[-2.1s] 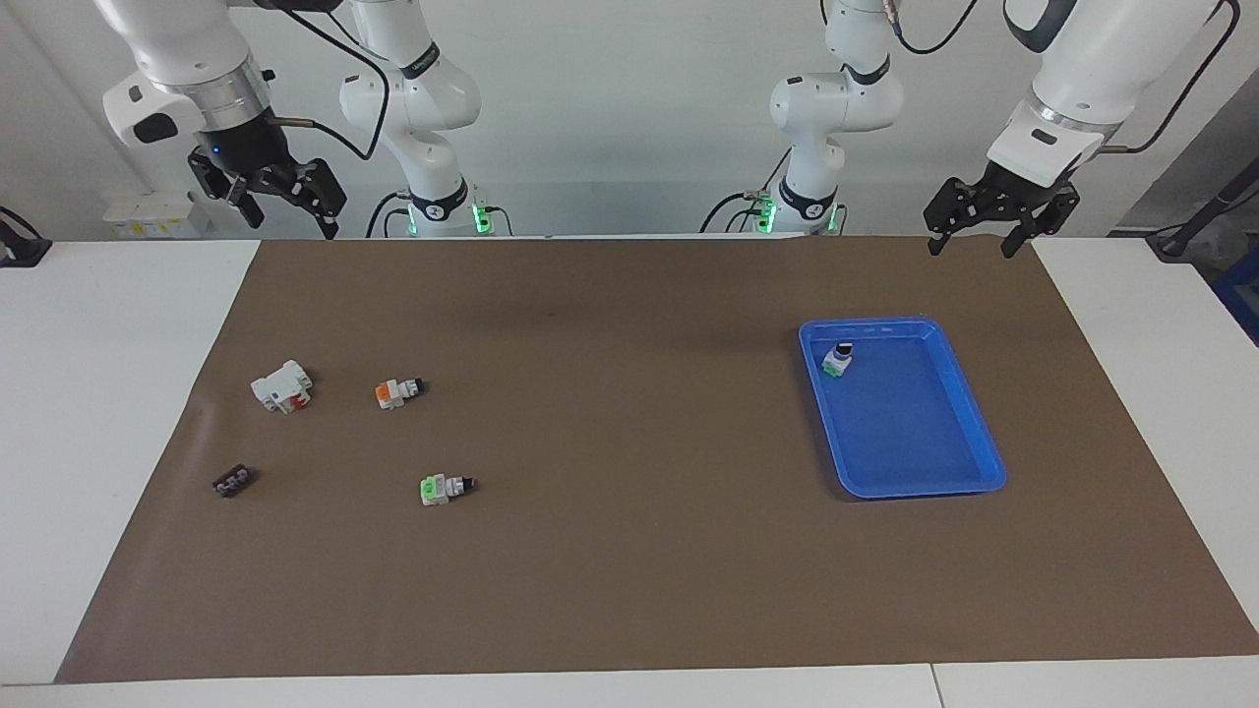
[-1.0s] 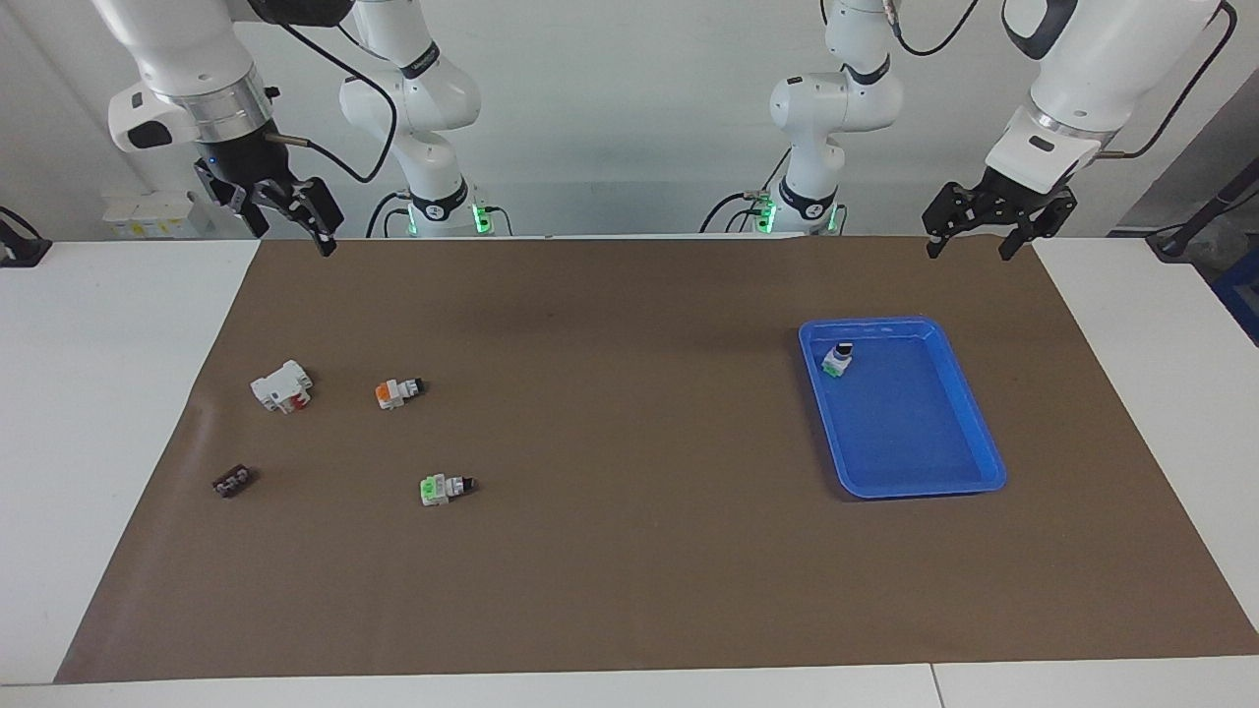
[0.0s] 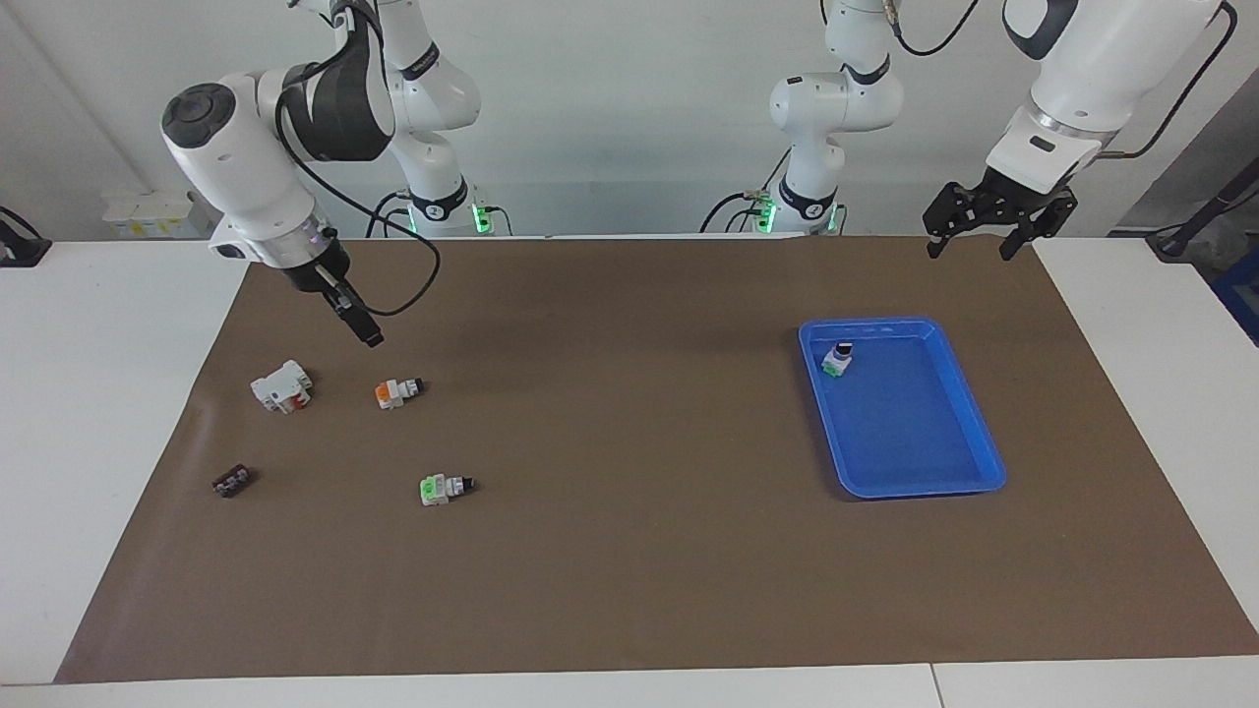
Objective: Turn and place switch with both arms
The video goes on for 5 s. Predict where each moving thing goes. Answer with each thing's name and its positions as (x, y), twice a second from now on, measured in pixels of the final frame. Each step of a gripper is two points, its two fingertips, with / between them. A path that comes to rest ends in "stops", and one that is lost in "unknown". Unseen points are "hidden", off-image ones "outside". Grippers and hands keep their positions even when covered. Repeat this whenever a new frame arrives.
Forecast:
white and orange switch with black knob: (399, 393) (399, 393) (399, 393) (399, 393) (398, 390) (431, 377) (535, 344) (639, 299) (704, 258) (734, 248) (736, 248)
robot's left gripper: (936, 252)/(1004, 253) (937, 252)/(1005, 253) (936, 252)/(1004, 253) (934, 253)/(1002, 254) (934, 253)/(1002, 254) (934, 254)/(1001, 255) (934, 254)/(1002, 255) (917, 251)/(984, 250) (841, 242)/(889, 235) (810, 233)/(837, 221) (765, 241)/(786, 230)
robot's right gripper: (349, 305)/(377, 342) (379, 353)/(402, 393) (381, 363)/(403, 399) (379, 365)/(401, 401) (390, 374)/(406, 403) (421, 369)/(429, 385) (548, 344)/(552, 364) (652, 290)/(655, 313) (722, 244)/(724, 268) (741, 242)/(743, 265) (745, 242)/(746, 266)

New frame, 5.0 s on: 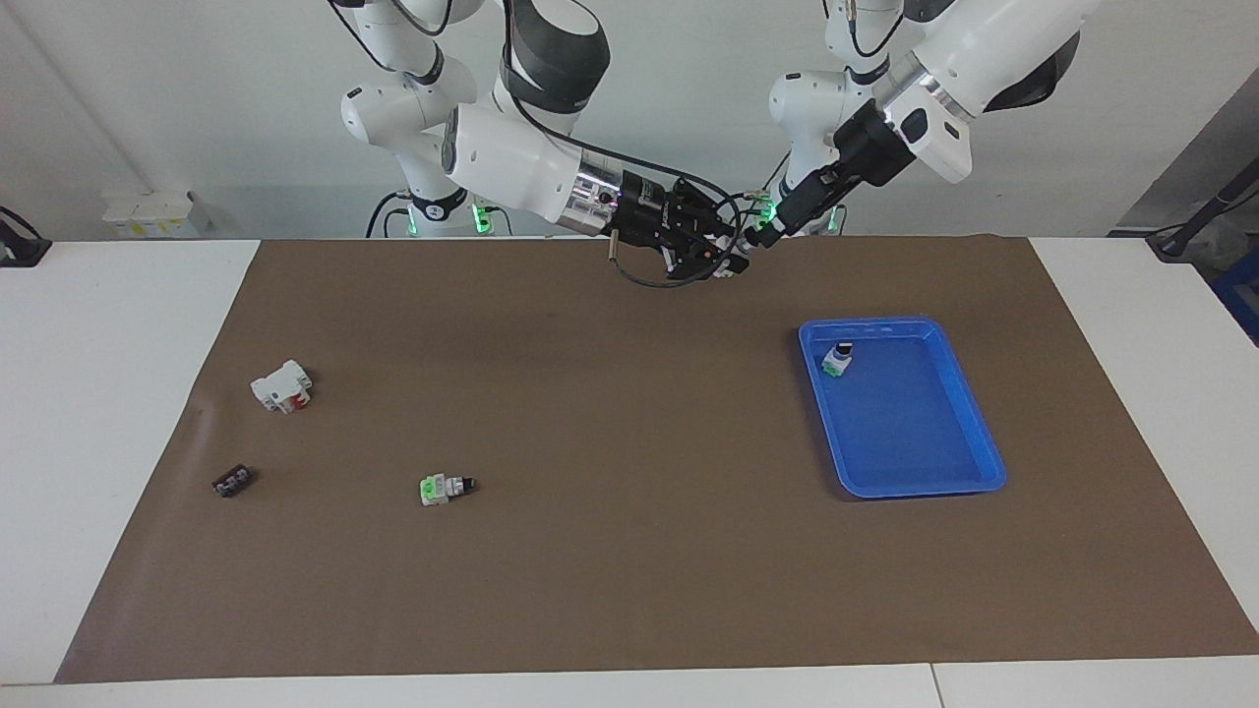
robot's left gripper: (765, 240)/(787, 230) (746, 242)/(760, 237) (749, 236)/(758, 232) (753, 234)/(757, 233) (754, 240)/(759, 239) (754, 242)/(758, 241) (754, 241)/(759, 243) (759, 241)/(765, 245) stops

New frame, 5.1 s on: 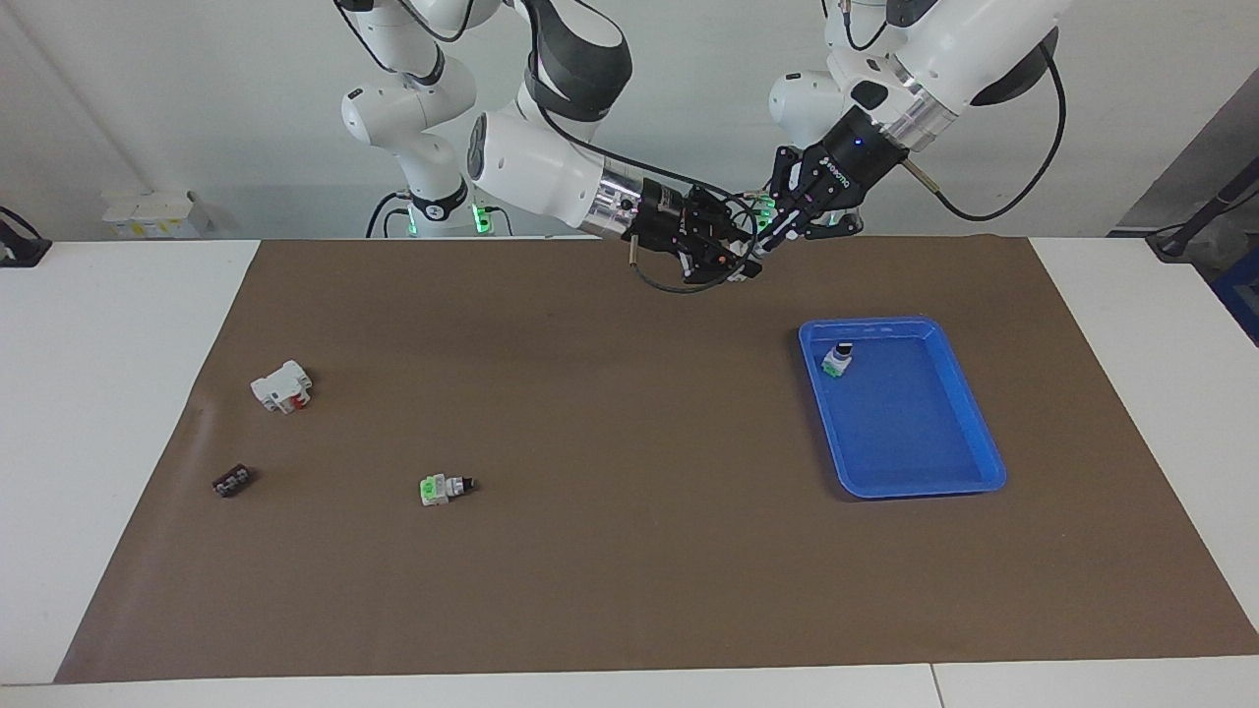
white and orange switch with black knob: (749, 254) (794, 284) (842, 303) (892, 329) (892, 342) (888, 349) (885, 355) stops
robot's left gripper: (766, 239)/(771, 245) (813, 261)/(818, 266) (852, 278)/(858, 282) (908, 311)/(914, 314) (904, 326)/(909, 329) (894, 338)/(900, 340) (894, 342)/(900, 345) (884, 341)/(912, 354) (880, 324)/(935, 340) (897, 288)/(961, 300) (935, 248)/(1006, 261)
robot's right gripper: (757, 247)/(759, 270) (731, 216)/(729, 266) (645, 263)/(649, 305) (495, 315)/(530, 339) (367, 335)/(421, 348) (274, 286)/(338, 294) (274, 247)/(340, 255) (287, 234)/(354, 242) (267, 238)/(336, 248) stops

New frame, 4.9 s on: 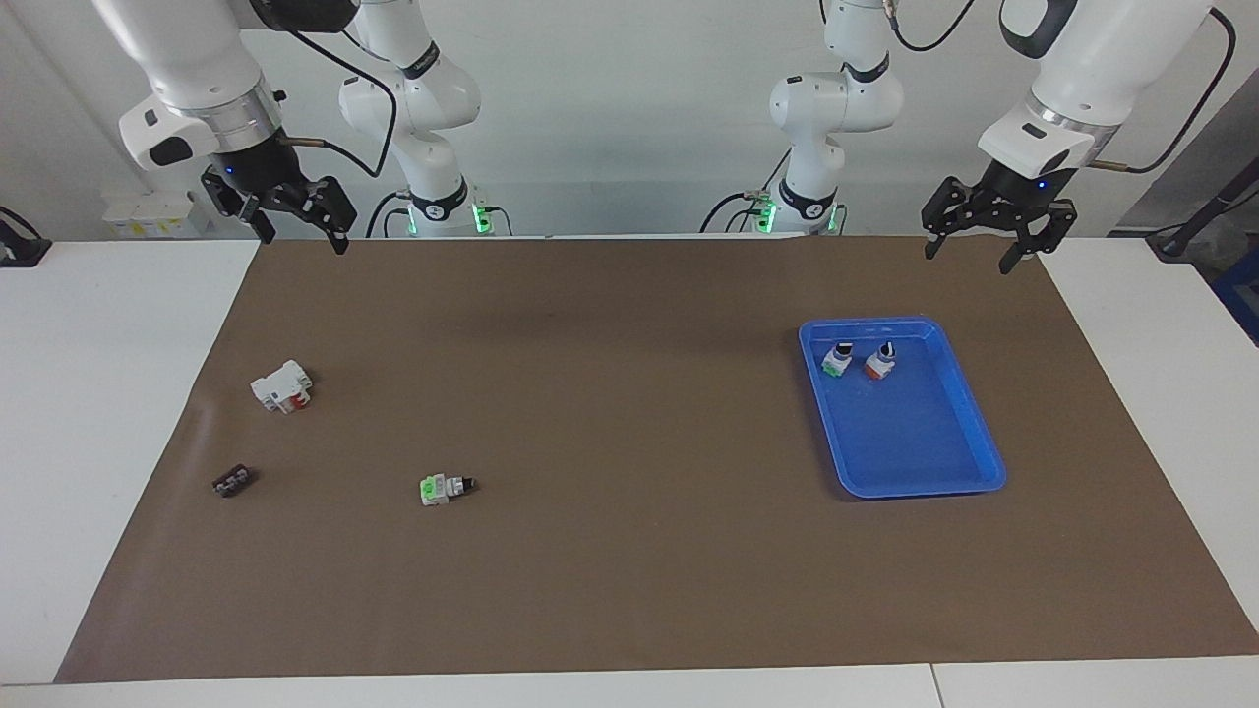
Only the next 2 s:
robot's left gripper: (933, 253)/(1004, 266) (931, 233)/(1002, 242) (926, 217)/(997, 223) (937, 209)/(1006, 214) (941, 210)/(1010, 213)

